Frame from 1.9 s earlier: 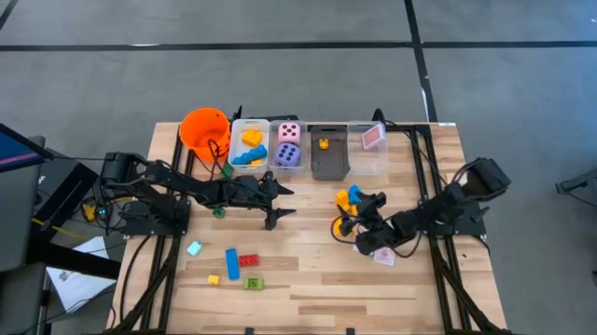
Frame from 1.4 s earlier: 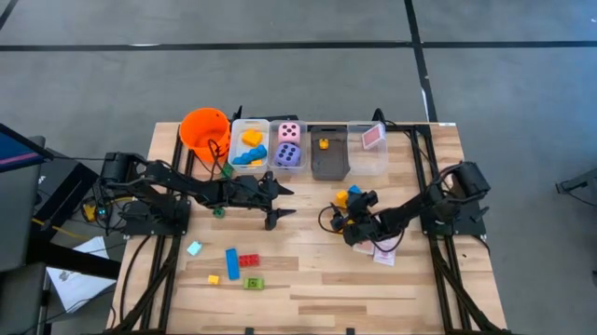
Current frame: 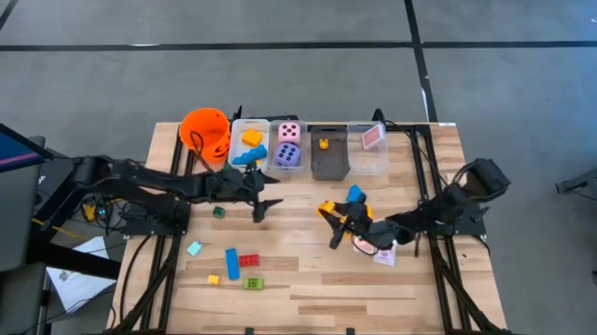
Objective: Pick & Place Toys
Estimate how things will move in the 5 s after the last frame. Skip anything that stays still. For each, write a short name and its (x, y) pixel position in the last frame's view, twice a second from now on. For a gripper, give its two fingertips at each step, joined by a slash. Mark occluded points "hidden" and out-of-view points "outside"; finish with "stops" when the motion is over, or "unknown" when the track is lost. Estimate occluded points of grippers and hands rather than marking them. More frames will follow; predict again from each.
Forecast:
yellow toy block: (326, 208) (321, 217) (315, 219) (313, 218) (313, 217) (313, 216) (313, 216) (313, 216) (313, 216) (306, 203) (281, 164)
robot's left gripper: (280, 183)/(283, 200) (288, 206)/(284, 225) (287, 200)/(286, 219) (288, 202)/(286, 221) (302, 203)/(301, 223) (309, 205)/(308, 225) (309, 204)/(308, 224) (309, 206)/(308, 223) (309, 213)/(308, 222) (306, 209)/(306, 217) (278, 160)/(283, 166)
robot's right gripper: (320, 208)/(325, 202) (317, 219)/(319, 211) (310, 224)/(311, 214) (308, 219)/(310, 209) stops

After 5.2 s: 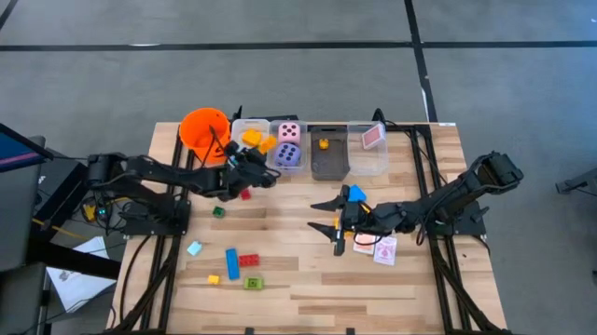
yellow toy block: (267, 144) (243, 137) (244, 145) stops
robot's left gripper: (260, 147)/(266, 152) (233, 137)/(242, 143) (266, 158)/(272, 171) (291, 209)/(289, 228) (311, 213)/(314, 235) (322, 210)/(326, 233) (323, 211)/(329, 232) (333, 215)/(339, 236) (337, 217)/(344, 237) (335, 216)/(344, 235) (331, 210)/(341, 229)
robot's right gripper: (308, 222)/(310, 206) (308, 222)/(310, 206) (307, 223)/(310, 207) (309, 229)/(311, 214) (313, 244)/(314, 229) (315, 249)/(316, 233) (314, 243)/(316, 228) stops

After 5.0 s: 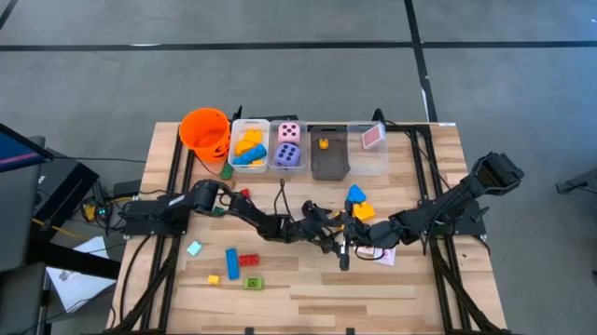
yellow toy block: (342, 224) (343, 220) (343, 216) (343, 216) hidden hidden hidden (314, 197) (272, 165) (247, 148) (248, 148)
robot's left gripper: (331, 210)/(341, 229) (330, 209)/(341, 227) (334, 206)/(345, 224) (335, 209)/(345, 227) (337, 217)/(342, 226) (338, 221)/(338, 221) (333, 215)/(333, 215) (303, 197)/(303, 197) (261, 167)/(261, 167) (233, 151)/(233, 151) (237, 151)/(239, 152)

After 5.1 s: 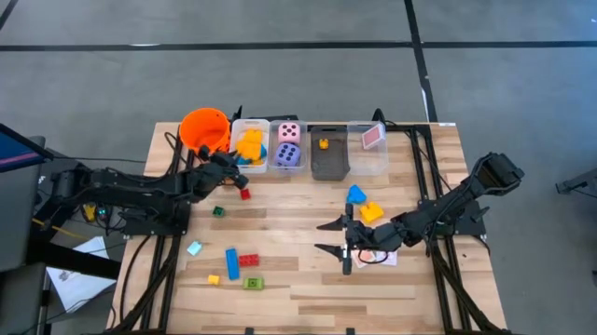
yellow toy block: (371, 212) (371, 212) (371, 212) (371, 212) (371, 212) (370, 209) (357, 207) (342, 206) (322, 205) (299, 203) (290, 205)
robot's left gripper: (238, 152)/(241, 154) (240, 149)/(248, 153) (264, 169)/(267, 177) (264, 168)/(267, 176) (264, 169)/(267, 176) (264, 169)/(267, 176) (264, 169)/(267, 176) (264, 169)/(267, 176) (265, 171)/(267, 179) (268, 192)/(267, 206) (277, 191)/(275, 213)
robot's right gripper: (315, 245)/(316, 229) (316, 245)/(317, 229) (342, 218)/(349, 204) (379, 218)/(382, 204) (373, 221)/(377, 208) (370, 222)/(372, 213) (367, 210)/(368, 206) (350, 208)/(350, 208) (334, 186)/(334, 186) (308, 195)/(308, 195) (287, 211)/(287, 211)

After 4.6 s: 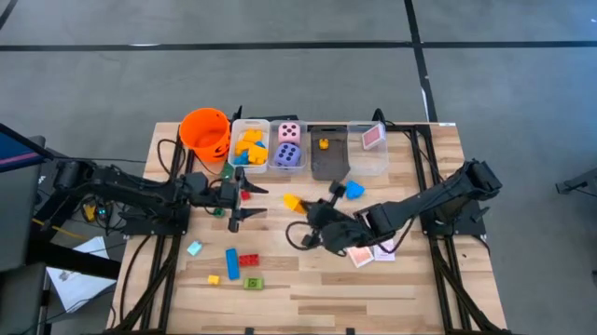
yellow toy block: (295, 203) (288, 205) (282, 208) (278, 209) (276, 202) (262, 171) (245, 142) (240, 138) (242, 145) stops
robot's left gripper: (269, 193)/(267, 209) (277, 189)/(275, 212) (282, 198)/(277, 220) (286, 204)/(284, 213) (287, 199)/(286, 209) (276, 175)/(278, 183) (243, 131)/(249, 137) (236, 126)/(252, 136) (255, 144)/(267, 155) (266, 155)/(275, 169) (266, 157)/(275, 170)
robot's right gripper: (300, 201)/(300, 201) (286, 212)/(286, 212) (286, 210)/(286, 210) (286, 207)/(286, 206) (287, 208)/(288, 205) (289, 209)/(291, 205) (296, 212)/(298, 207) (339, 218)/(341, 212) (369, 221)/(372, 209) (360, 209)/(367, 199) (360, 194)/(369, 186)

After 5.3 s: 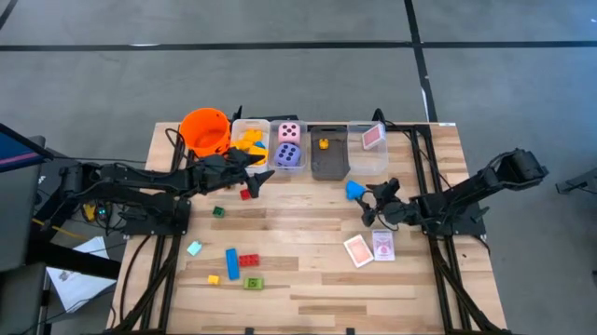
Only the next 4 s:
robot's right gripper: (355, 198)/(365, 186) (354, 196)/(367, 179) (353, 196)/(366, 179) (354, 196)/(366, 178) (354, 198)/(365, 180) (344, 192)/(355, 174) (348, 193)/(360, 176) (351, 195)/(363, 177) (354, 194)/(366, 176)

